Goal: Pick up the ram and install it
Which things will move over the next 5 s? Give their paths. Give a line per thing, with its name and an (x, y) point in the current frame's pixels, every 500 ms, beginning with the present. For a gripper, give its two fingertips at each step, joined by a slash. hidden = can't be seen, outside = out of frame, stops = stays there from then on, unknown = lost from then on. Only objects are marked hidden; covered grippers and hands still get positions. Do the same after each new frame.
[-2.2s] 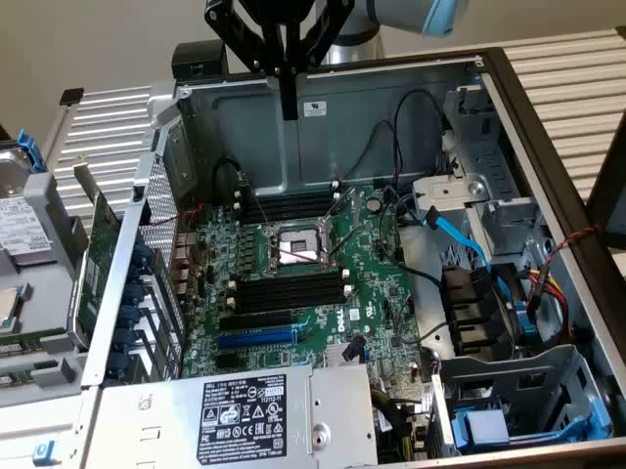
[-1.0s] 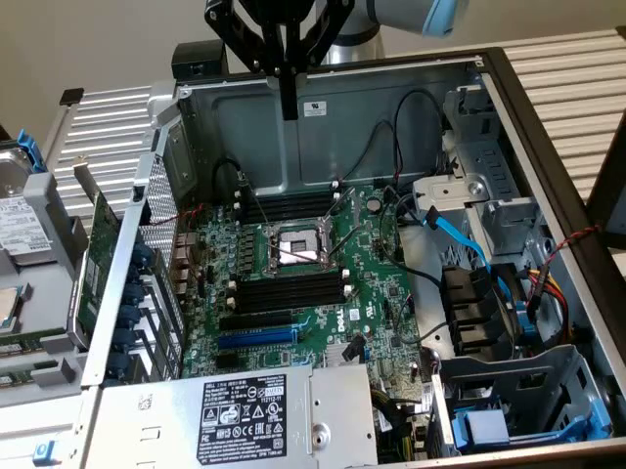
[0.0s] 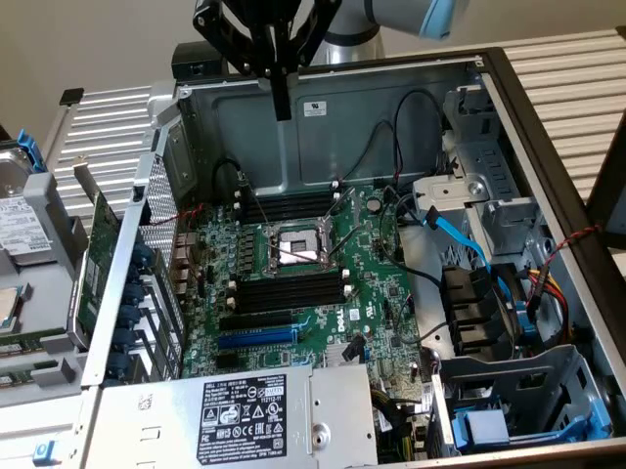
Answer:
black two-finger gripper: (281, 120)/(288, 119) (264, 123)/(271, 122) (244, 126)/(251, 125) (222, 129)/(230, 128) (200, 133)/(207, 132) (177, 137)/(184, 136) (154, 140)/(161, 139) (131, 144)/(138, 143) (107, 150)/(115, 149) (84, 157)/(92, 156) (62, 164)/(70, 163)

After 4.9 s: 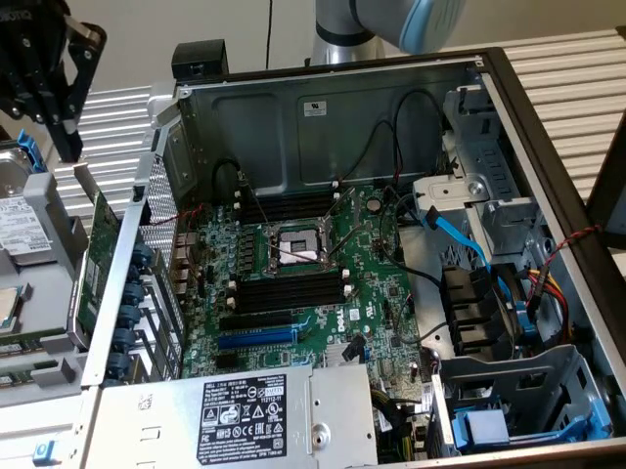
black two-finger gripper: (66, 162)/(74, 161) (44, 170)/(52, 168) (21, 177)/(28, 175) outside outside outside outside outside outside outside outside

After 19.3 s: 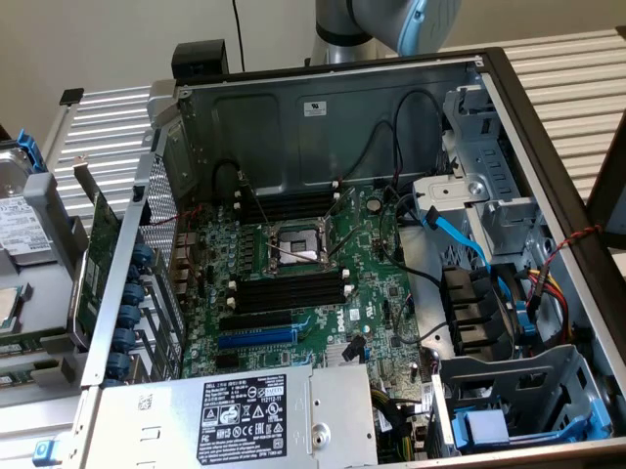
black two-finger gripper: outside outside (0, 344)/(4, 317) (1, 349)/(7, 320) (4, 357)/(12, 327) (7, 364)/(16, 333) (11, 369)/(19, 338) (15, 375)/(23, 344) (18, 379)/(26, 349) stops

